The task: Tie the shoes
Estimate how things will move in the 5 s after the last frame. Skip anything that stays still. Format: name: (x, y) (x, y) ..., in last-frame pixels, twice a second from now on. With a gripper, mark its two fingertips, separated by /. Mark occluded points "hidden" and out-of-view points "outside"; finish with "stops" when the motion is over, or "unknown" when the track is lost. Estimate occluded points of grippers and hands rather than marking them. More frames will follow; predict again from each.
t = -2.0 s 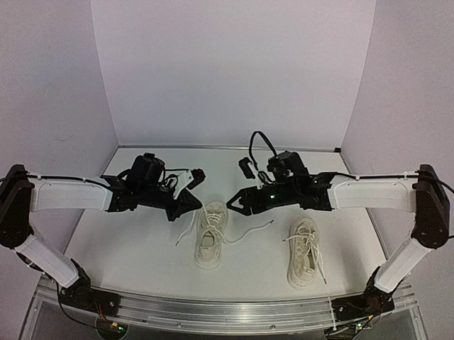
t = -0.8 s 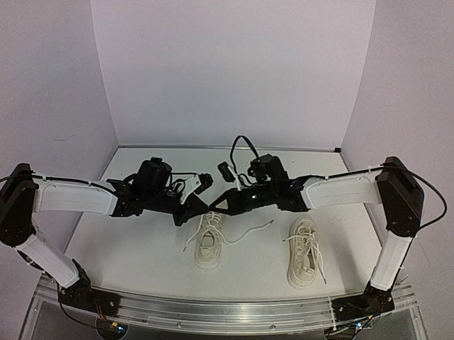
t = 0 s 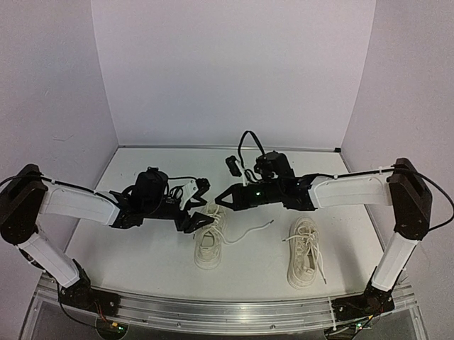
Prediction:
left gripper: (207, 203)/(214, 220) (212, 208)/(215, 219) (216, 213)/(216, 217) (218, 214)/(217, 217) (218, 215)/(217, 218) (218, 216)/(217, 218) (218, 216)/(217, 218) (216, 220)/(215, 222) stops
right gripper: (215, 200)/(216, 203) (221, 201)/(222, 204) (228, 202)/(229, 205) (241, 225)/(245, 229) (238, 228)/(243, 231) (235, 225)/(239, 228) (236, 226)/(239, 229) (224, 199)/(228, 206) (200, 189)/(204, 194) (203, 186)/(205, 189) (209, 202)/(210, 205)

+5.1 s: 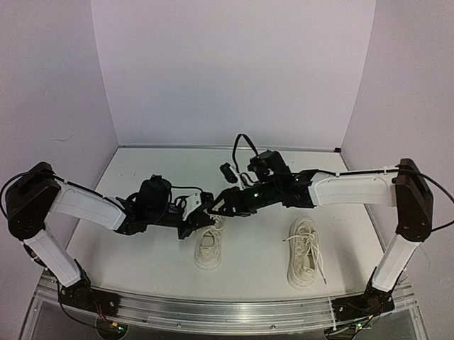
left gripper: (216, 221)/(215, 223) (216, 221)/(215, 223) (214, 221)/(214, 223) (214, 220)/(214, 222) (214, 218)/(214, 221) (214, 218)/(214, 220) (216, 219)/(215, 221) (210, 213)/(212, 222) (191, 211)/(194, 222) (185, 216)/(188, 223) (189, 215)/(189, 217)
right gripper: (207, 210)/(208, 212) (209, 218)/(213, 221) (210, 219)/(211, 221) (210, 218)/(211, 220) (210, 217)/(211, 219) stops

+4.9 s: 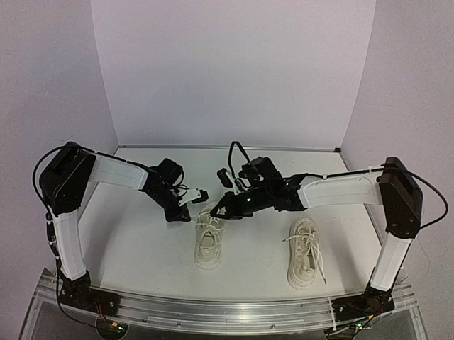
white shoelace: (209, 221) (208, 218) (204, 219) (207, 224) (213, 227) stops
left gripper: (189, 218)/(190, 220) (186, 197)/(185, 199) (168, 201)/(167, 203) (188, 227)/(187, 230) (224, 245)/(224, 247) (242, 250)/(244, 258) (202, 212)/(214, 227) (189, 203)/(196, 211) (194, 204)/(194, 207) (203, 208)/(202, 210) (211, 210)/(210, 212)
right gripper: (210, 214)/(211, 216) (210, 214)/(211, 217) (211, 214)/(211, 216) (212, 213)/(212, 215) (212, 212)/(213, 214) (213, 210)/(214, 212) (205, 212)/(205, 214) (193, 216)/(194, 218) (187, 217)/(187, 219) (204, 186)/(204, 189) (214, 207)/(215, 209)

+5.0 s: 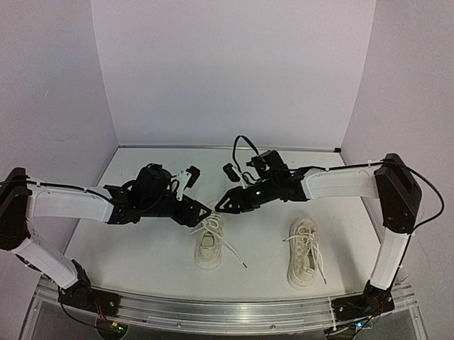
left gripper: (211, 210)/(211, 212) (206, 212)/(205, 214) (201, 212)/(200, 214) (191, 210)/(190, 212) (194, 213)/(198, 222) (202, 218)/(206, 226) (210, 225)/(210, 229) (211, 224)/(211, 227) (211, 222)/(211, 225) stops
right gripper: (215, 208)/(216, 211) (207, 218)/(208, 221) (210, 220)/(211, 222) stops

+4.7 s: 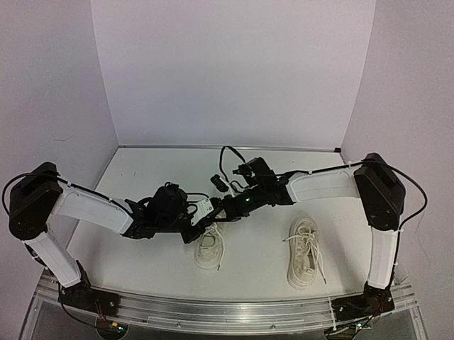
left gripper: (213, 220)/(212, 222) (214, 220)/(213, 223) (214, 220)/(213, 223) (214, 220)/(213, 223) (213, 220)/(213, 223) (213, 220)/(212, 223) (213, 220)/(212, 223) (203, 208)/(209, 217) (201, 203)/(207, 213) (215, 212)/(214, 214) (215, 208)/(215, 210)

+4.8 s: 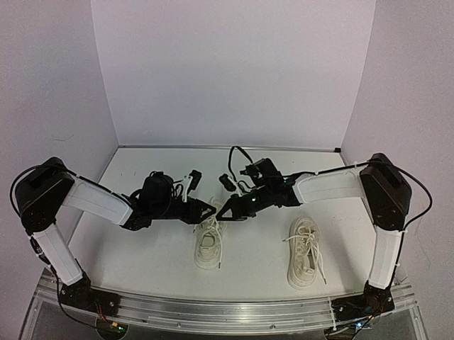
right gripper: (216, 217)/(216, 220) (219, 219)/(220, 221) (224, 225)/(226, 228) (225, 231)/(226, 233) (225, 237)/(226, 240) (225, 242)/(227, 245) (225, 243)/(227, 246) (223, 244)/(225, 247) (221, 245)/(223, 248) (230, 231)/(231, 234) (221, 217)/(223, 220)

